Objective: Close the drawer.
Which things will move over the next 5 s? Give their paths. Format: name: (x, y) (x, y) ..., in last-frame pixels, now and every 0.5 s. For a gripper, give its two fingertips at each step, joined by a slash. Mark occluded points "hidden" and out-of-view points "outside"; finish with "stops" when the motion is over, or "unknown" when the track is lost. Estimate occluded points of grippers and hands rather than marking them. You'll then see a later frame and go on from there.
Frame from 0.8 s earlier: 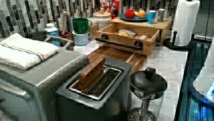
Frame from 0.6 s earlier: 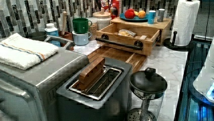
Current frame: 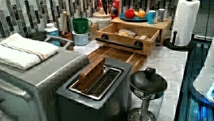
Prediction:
wooden drawer with black handle: (128, 38) (128, 38) (128, 38) (128, 38) (128, 38) (128, 38) (128, 38) (129, 38) (131, 36) (133, 34) (136, 32)
black robot gripper: (106, 14)/(109, 14) (102, 17)/(114, 16) (105, 26)/(111, 24) (104, 34)/(106, 33) (104, 42)/(106, 41) (108, 49)/(109, 48) (110, 50)/(111, 49) (111, 49)/(113, 48) (117, 46)/(118, 45) (119, 43)/(120, 42) (125, 39)/(126, 38)

